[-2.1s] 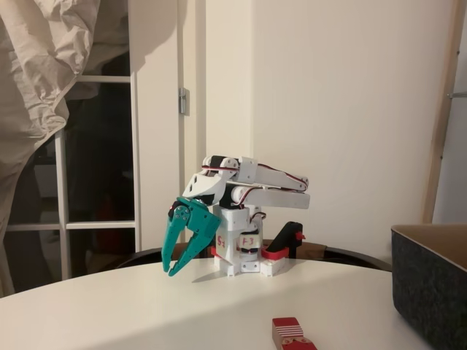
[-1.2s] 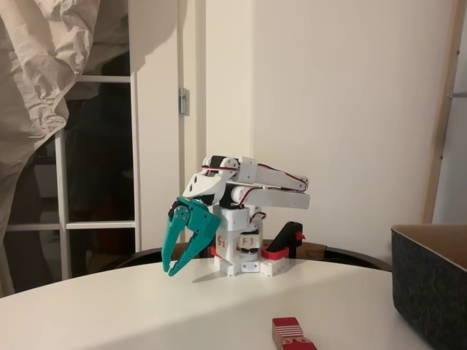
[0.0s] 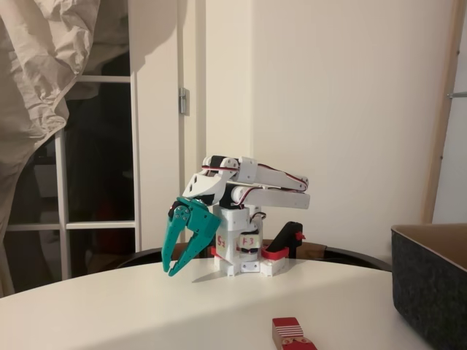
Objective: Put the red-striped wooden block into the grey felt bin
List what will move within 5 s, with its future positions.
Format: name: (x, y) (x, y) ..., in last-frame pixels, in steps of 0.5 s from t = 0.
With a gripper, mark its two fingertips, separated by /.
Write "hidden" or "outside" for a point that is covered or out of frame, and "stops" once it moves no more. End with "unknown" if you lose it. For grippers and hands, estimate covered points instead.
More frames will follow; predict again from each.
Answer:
gripper: (128, 226)/(128, 226) (128, 226)/(128, 226) (126, 223)/(126, 223) (112, 160)/(112, 160) (128, 94)/(128, 94) (109, 38)/(109, 38) (118, 73)/(118, 73) (201, 189)/(191, 192) (236, 232)/(223, 233) (312, 260)/(294, 263) (359, 316)/(334, 320)

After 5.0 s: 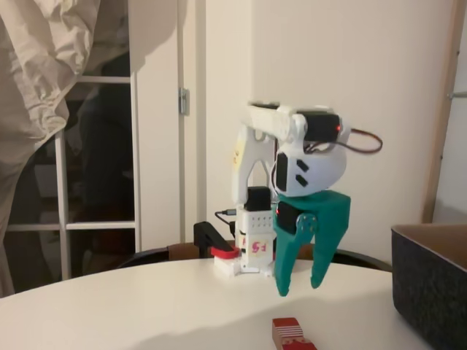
red-striped wooden block: (294, 343) (294, 343) (294, 343) (294, 343) (294, 343) (294, 343) (295, 343) (292, 344) (283, 345) (266, 334) (243, 268)
gripper: (359, 316)/(334, 320) (367, 325)/(333, 330) (367, 327)/(336, 333) outside outside outside outside outside outside outside (258, 266)/(237, 271)

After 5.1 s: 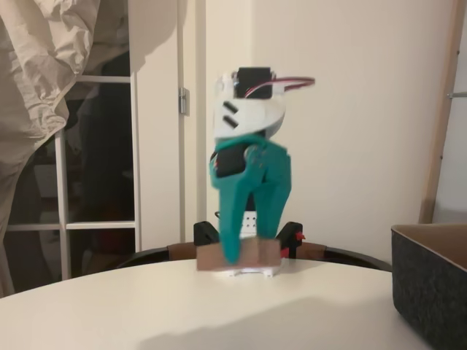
red-striped wooden block: (239, 254) (329, 214) (427, 180) (459, 177) (465, 180) (466, 202) hidden hidden (466, 265) stops
gripper: (262, 240)/(240, 247) (388, 149)/(363, 160) outside outside outside outside outside outside outside (440, 91)/(426, 98) (115, 83)/(115, 83)

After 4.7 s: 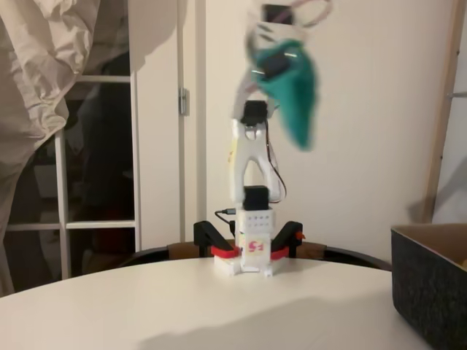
gripper: (340, 72)/(337, 74) (62, 130)/(62, 130) (85, 199)/(85, 199) (111, 176)/(111, 176) (122, 193)/(122, 193) (123, 219)/(123, 219) (122, 218)/(122, 218) (124, 220)/(124, 220) stops

